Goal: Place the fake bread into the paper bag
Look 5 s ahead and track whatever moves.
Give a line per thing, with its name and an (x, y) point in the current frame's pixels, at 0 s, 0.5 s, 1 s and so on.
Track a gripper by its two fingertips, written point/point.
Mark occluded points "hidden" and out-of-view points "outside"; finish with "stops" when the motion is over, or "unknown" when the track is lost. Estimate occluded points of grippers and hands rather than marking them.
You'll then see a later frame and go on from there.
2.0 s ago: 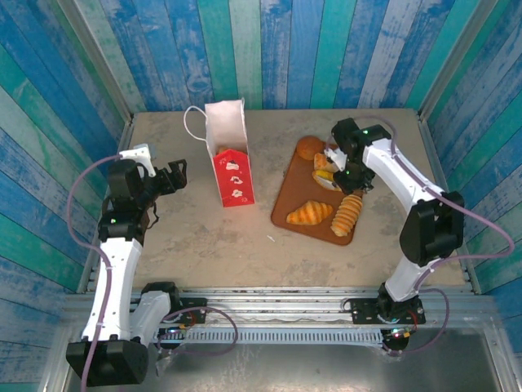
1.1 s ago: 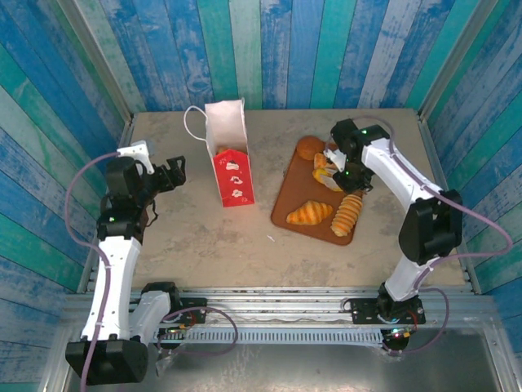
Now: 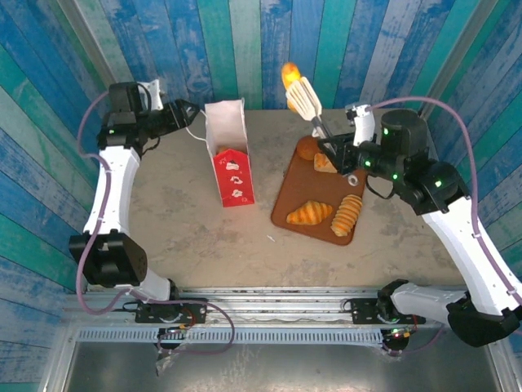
yellow oval bread: (293, 87) (215, 99) (210, 107) (223, 124) (228, 128) hidden hidden hidden hidden hidden hidden
white-tipped metal tongs: (321, 128) (249, 136) (236, 140) (243, 151) (247, 154) (247, 152) (263, 130) (291, 114) (357, 127) (396, 145) (384, 157)
robot's left gripper: (182, 115)/(198, 108) (189, 110)/(192, 108) (186, 116)/(186, 115) (181, 116)/(182, 116) (181, 116)/(182, 116) (182, 116)/(182, 116) (182, 117)/(186, 115) (171, 117)/(192, 109) (148, 132)/(175, 123) (145, 148)/(174, 141) (146, 148)/(174, 141)
robot's right gripper: (319, 143)/(325, 140) (251, 152)/(256, 150) (236, 154)/(242, 153) (243, 165)/(249, 163) (243, 169)/(255, 167) (241, 167)/(257, 164) (239, 162)/(253, 158) (279, 120)/(295, 117) (352, 141)/(368, 144) (390, 155)/(408, 157) (379, 168)/(394, 168)

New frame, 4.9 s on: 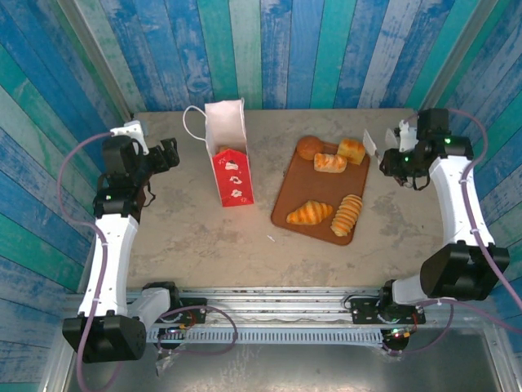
sugar-dusted pastry roll: (329, 163) (329, 163) (329, 163) (329, 163) (329, 163) (329, 162) (328, 159) (321, 144) (315, 128) (300, 107) (261, 90)
white-tipped metal tongs: (390, 156) (369, 156) (357, 156) (348, 159) (346, 159) (345, 160) (343, 159) (342, 152) (340, 145) (330, 134) (295, 123)
robot's left gripper: (146, 148)/(174, 141) (146, 149)/(175, 142) (147, 150)/(175, 143) (149, 149)/(176, 143) (148, 149)/(176, 142) (149, 150)/(177, 143) (149, 150)/(177, 143) (149, 149)/(177, 141) (150, 144)/(177, 135) (161, 136)/(184, 125) (178, 131)/(192, 121)
robot's right gripper: (381, 167)/(397, 168) (371, 170)/(381, 164) (359, 170)/(367, 162) (353, 169)/(362, 160) (351, 172)/(362, 161) (351, 170)/(361, 158) (348, 171)/(358, 160) (349, 169)/(353, 164) (351, 162)/(356, 156) (332, 149)/(339, 144) (302, 136)/(308, 131)

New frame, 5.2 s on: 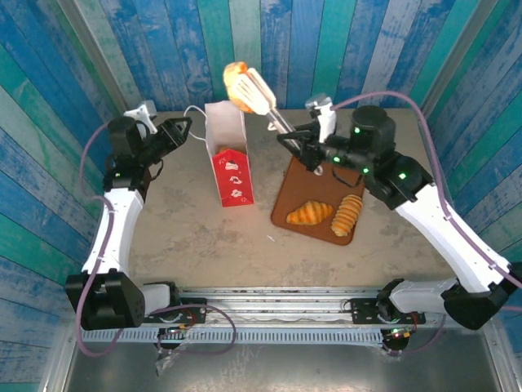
sugar-dusted pastry roll: (241, 87) (207, 104) (217, 115) (226, 127) (234, 132) (237, 147) stops
white-tipped metal tongs: (277, 119) (240, 130) (243, 139) (246, 148) (249, 149) (248, 146) (257, 139) (307, 148) (336, 155) (331, 160) (326, 166)
robot's left gripper: (181, 126)/(190, 120) (186, 123)/(188, 121) (183, 125)/(183, 125) (182, 130)/(182, 129) (182, 130)/(182, 130) (182, 131)/(183, 130) (176, 135)/(189, 127) (159, 136)/(179, 128) (153, 156)/(179, 146) (163, 172)/(185, 161) (164, 172)/(186, 161)
robot's right gripper: (279, 137)/(285, 132) (244, 146)/(250, 141) (245, 155)/(251, 152) (250, 162)/(257, 159) (247, 163)/(261, 158) (245, 163)/(259, 158) (247, 149)/(261, 143) (312, 137)/(332, 134) (332, 161)/(351, 163) (325, 180)/(342, 181) (319, 173)/(335, 173)

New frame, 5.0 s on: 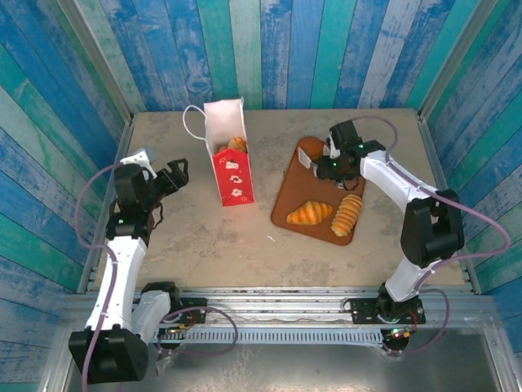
round brown bun: (310, 148) (310, 148) (310, 148) (310, 148) (318, 149) (287, 125) (256, 101) (234, 99) (218, 113) (219, 117) (225, 120)
white-tipped metal tongs: (326, 166) (325, 162) (323, 161) (324, 163) (333, 163) (309, 149) (286, 135) (264, 134) (242, 141) (243, 145) (248, 147)
robot's left gripper: (164, 172)/(186, 161) (164, 171)/(186, 160) (163, 169)/(185, 158) (161, 166)/(184, 155) (155, 143)/(178, 132) (175, 119)/(190, 111) (186, 113)/(189, 111) (184, 110)/(184, 110) (181, 114)/(181, 114) stops
robot's right gripper: (318, 173)/(335, 173) (319, 166)/(336, 166) (318, 167)/(334, 167) (320, 169)/(331, 169) (330, 170)/(340, 171) (332, 154)/(342, 155) (301, 141)/(309, 140) (250, 143)/(258, 141) (239, 152)/(246, 152) (247, 157)/(255, 156) (250, 156)/(258, 155)

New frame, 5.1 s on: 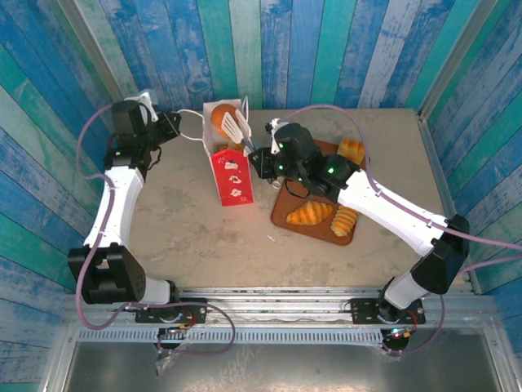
round brown bun: (226, 120) (227, 125) (225, 126) (225, 126) (227, 137) (229, 148) stops
white-tipped metal tongs: (250, 148) (250, 151) (250, 150) (249, 149) (256, 138) (262, 128) (311, 133) (349, 195) (369, 222) (358, 220) (351, 220)
robot's left gripper: (179, 116)/(179, 116) (179, 117)/(179, 116) (179, 117)/(179, 116) (179, 117)/(180, 116) (179, 117)/(180, 117) (173, 121)/(187, 114) (154, 124)/(179, 116) (160, 165)/(185, 156) (166, 173)/(188, 164) (177, 190)/(197, 179) (178, 190)/(197, 179)
robot's right gripper: (251, 157)/(258, 156) (250, 160)/(258, 158) (248, 160)/(261, 157) (245, 158)/(262, 154) (245, 156)/(262, 152) (244, 145)/(261, 140) (301, 144)/(321, 142) (338, 202)/(358, 204) (360, 230)/(380, 236) (349, 228)/(368, 234) (341, 226)/(360, 231)

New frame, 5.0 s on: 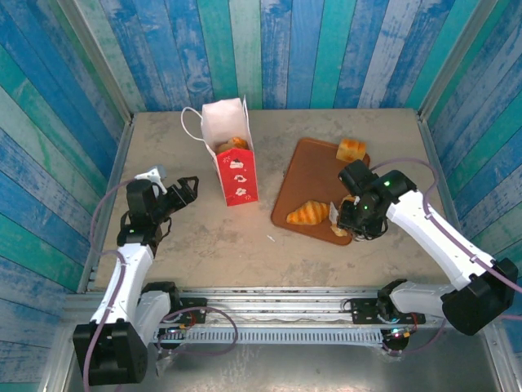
long ridged bread: (347, 215) (346, 215) (346, 214) (346, 206) (348, 171) (299, 103) (246, 62) (206, 85) (213, 100) (220, 115) (225, 123)
white-tipped metal tongs: (351, 220) (351, 222) (351, 223) (353, 219) (360, 196) (322, 145) (275, 111) (238, 126) (242, 136) (246, 146) (249, 152)
robot's left gripper: (178, 190)/(197, 179) (178, 190)/(197, 179) (178, 190)/(197, 179) (176, 184)/(195, 174) (160, 149)/(182, 137) (166, 115)/(186, 105) (185, 114)/(194, 109) (187, 112)/(187, 111) (182, 113)/(183, 112) stops
robot's right gripper: (341, 226)/(360, 232) (342, 229)/(360, 234) (344, 230)/(359, 233) (348, 229)/(358, 232) (355, 202)/(364, 204) (319, 152)/(327, 151) (272, 122)/(280, 119) (238, 138)/(245, 135) (242, 150)/(249, 148) (248, 161)/(254, 158) (246, 161)/(258, 157)

